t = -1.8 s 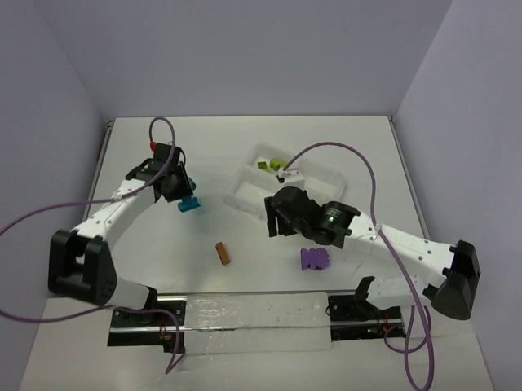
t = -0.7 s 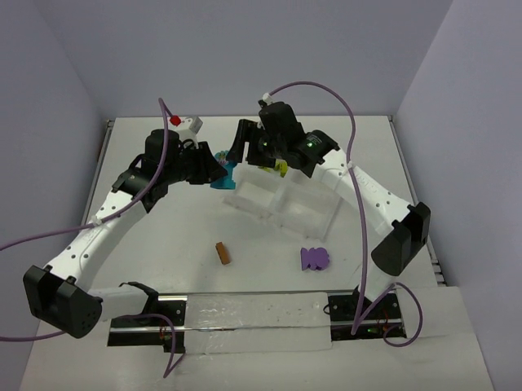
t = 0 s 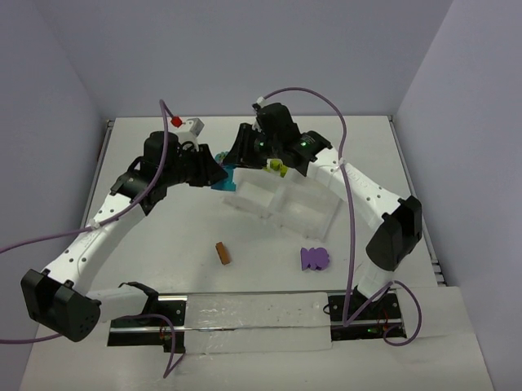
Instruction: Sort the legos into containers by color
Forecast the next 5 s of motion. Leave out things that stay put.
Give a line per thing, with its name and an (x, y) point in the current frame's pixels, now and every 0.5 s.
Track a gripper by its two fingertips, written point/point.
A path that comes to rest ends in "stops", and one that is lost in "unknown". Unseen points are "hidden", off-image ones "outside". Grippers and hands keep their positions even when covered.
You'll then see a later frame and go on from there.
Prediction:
teal rounded printed lego: (225, 159) (262, 148) hidden hidden (316, 185) hidden hidden hidden hidden hidden hidden
teal sloped lego: (223, 186) (219, 199) (217, 194) (217, 192) (217, 188) (220, 184) (221, 179) (220, 177) (219, 177) (228, 184) (254, 190)
teal square lego: (224, 177) (222, 191) (218, 187) (218, 184) (218, 180) (221, 176) (219, 171) stops
small teal lego: (225, 169) (222, 185) (219, 181) (218, 179) (218, 174) (220, 170) (218, 166) stops
robot's left gripper: (219, 174)/(226, 174) (217, 189)/(225, 189) (210, 181)/(218, 180) (211, 181)/(219, 179) (210, 176)/(219, 175) (214, 174)/(222, 171) (214, 171)/(221, 167) (210, 168)/(218, 163) stops
robot's right gripper: (226, 161)/(235, 163) (258, 144)/(267, 147) (308, 178)/(318, 179) (316, 173)/(327, 175) (306, 171)/(327, 175) (287, 161)/(307, 161) (241, 185)/(258, 181) (221, 176)/(239, 175) (219, 176)/(231, 175) (218, 175)/(226, 175) (247, 191)/(255, 190)

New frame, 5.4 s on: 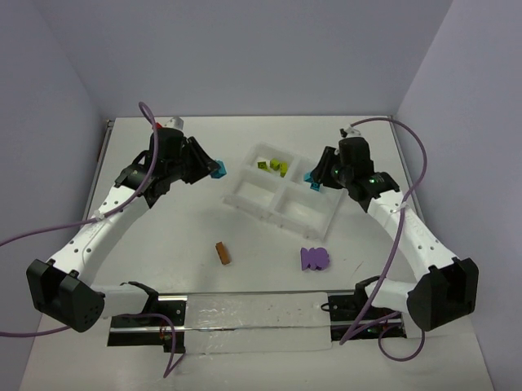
teal sloped lego: (312, 177) (324, 175) (320, 180) (310, 182) (306, 182) (306, 182) (306, 182) hidden hidden hidden hidden
teal square lego: (219, 170) (224, 175) (231, 174) (235, 173) (241, 173) (243, 170) (238, 168) stops
small teal lego: (217, 165) (223, 170) (230, 169) (234, 168) (240, 168) (242, 165) (236, 162) stops
robot's left gripper: (211, 170)/(218, 166) (216, 173)/(224, 170) (224, 170)/(232, 167) (227, 170)/(235, 167) (235, 174)/(243, 172) (238, 170)/(245, 167) (231, 165)/(237, 161) (227, 169)/(234, 164) (227, 169)/(234, 164) (227, 168)/(234, 163) (225, 168)/(238, 158)
robot's right gripper: (312, 175)/(321, 177) (326, 173)/(335, 177) (317, 174)/(328, 179) (315, 156)/(331, 162) (287, 156)/(303, 158) (255, 175)/(269, 175) (249, 173)/(263, 173) (235, 174)/(250, 173) (230, 172)/(245, 172) (230, 171)/(237, 171) (231, 169)/(239, 169)

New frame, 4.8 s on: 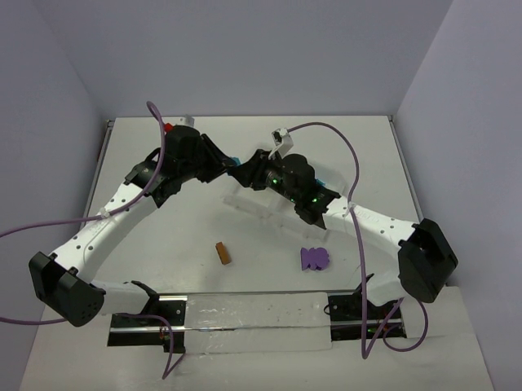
teal square lego: (235, 167) (237, 169) (241, 170) (251, 184) (312, 184) (308, 177) (303, 177) stops
small teal lego: (233, 162) (236, 163) (239, 165) (225, 159) (239, 170) (263, 171) (290, 170) (309, 170) (313, 175) stops
robot's left gripper: (227, 168)/(234, 162) (225, 167)/(239, 156) (233, 166)/(240, 161) (218, 159)/(225, 153) (236, 170)/(244, 166) (261, 171)/(268, 169) (292, 162)/(300, 160) (306, 173)/(315, 171) (297, 166)/(320, 161) (215, 186)/(243, 179) (192, 238)/(219, 228)
robot's right gripper: (231, 170)/(238, 170) (233, 168)/(241, 168) (236, 172)/(243, 172) (246, 189)/(253, 186) (317, 179)/(326, 182) (308, 170)/(323, 176) (326, 163)/(343, 171) (344, 183)/(362, 193) (338, 196)/(356, 204) (323, 196)/(340, 201) (298, 207)/(316, 207)

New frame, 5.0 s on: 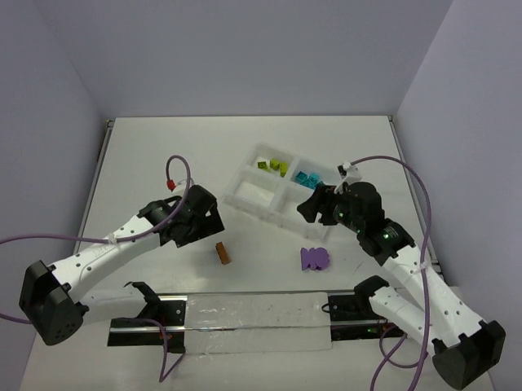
brown lego plate: (222, 254) (222, 254) hidden hidden hidden hidden hidden (236, 229) (236, 228) stops
brown lego plate: (223, 253) (223, 253) hidden hidden hidden hidden hidden (239, 227) (239, 226) (239, 226) (243, 226)
robot's left gripper: (193, 238)/(219, 228) (173, 229)/(197, 212) (165, 225)/(189, 206) (164, 224)/(188, 206) (168, 226)/(192, 208) (190, 224)/(211, 211) (220, 221)/(234, 215) (230, 221)/(237, 218) (231, 222)/(237, 219) (232, 221)/(236, 219) (237, 217)/(240, 216)
robot's right gripper: (298, 207)/(316, 207) (246, 252)/(265, 238) (219, 262)/(239, 251) (212, 260)/(228, 253) (221, 257)/(226, 255) (226, 249)/(232, 247) (234, 241)/(239, 238) (236, 236)/(242, 233) (236, 236)/(242, 233) (231, 240)/(250, 230) (252, 232)/(258, 225)

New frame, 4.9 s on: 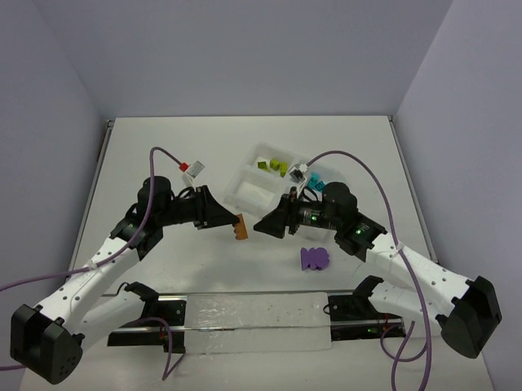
brown lego plate: (239, 227) (242, 223) (242, 223) (242, 223) (245, 220) (248, 216) (247, 213) stops
brown lego plate: (243, 226) (246, 222) (245, 222) (245, 222) (248, 219) (251, 214) (250, 212) stops
robot's left gripper: (235, 219)/(238, 218) (240, 212)/(242, 213) (240, 212)/(241, 214) (240, 212)/(240, 213) (240, 211)/(241, 212) (243, 209)/(244, 209) stops
robot's right gripper: (253, 227)/(262, 220) (250, 239)/(252, 230) (246, 233)/(246, 229) (245, 231)/(245, 228) (255, 223)/(255, 220) (257, 221)/(257, 218) (251, 221)/(252, 219) stops

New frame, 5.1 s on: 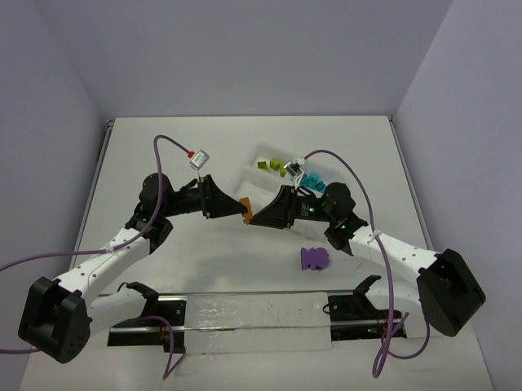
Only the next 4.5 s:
brown lego plate: (245, 211) (245, 211) (244, 212) (242, 210) (242, 211) (241, 211) (241, 212) (242, 207) (245, 184) (245, 173)
brown lego plate: (248, 210) (248, 210) (247, 211) (246, 209) (245, 210) (245, 210) (251, 201) (267, 198) (282, 195) (285, 187)
robot's left gripper: (245, 207)/(247, 207) (246, 207)/(246, 207) (245, 208)/(245, 208) (243, 206)/(244, 206) (242, 208)/(243, 208) (242, 208)/(243, 208) (242, 209)/(244, 209) (240, 202)/(243, 201) (243, 181)/(249, 178) (242, 172)/(249, 170)
robot's right gripper: (250, 220)/(250, 219) (249, 220)/(250, 219) (250, 219)/(251, 218) (249, 216)/(249, 216) (249, 217)/(248, 217) (249, 217)/(248, 217) (253, 208)/(257, 207) (267, 205)/(274, 205) (281, 205)/(290, 206) (282, 196)/(291, 196)

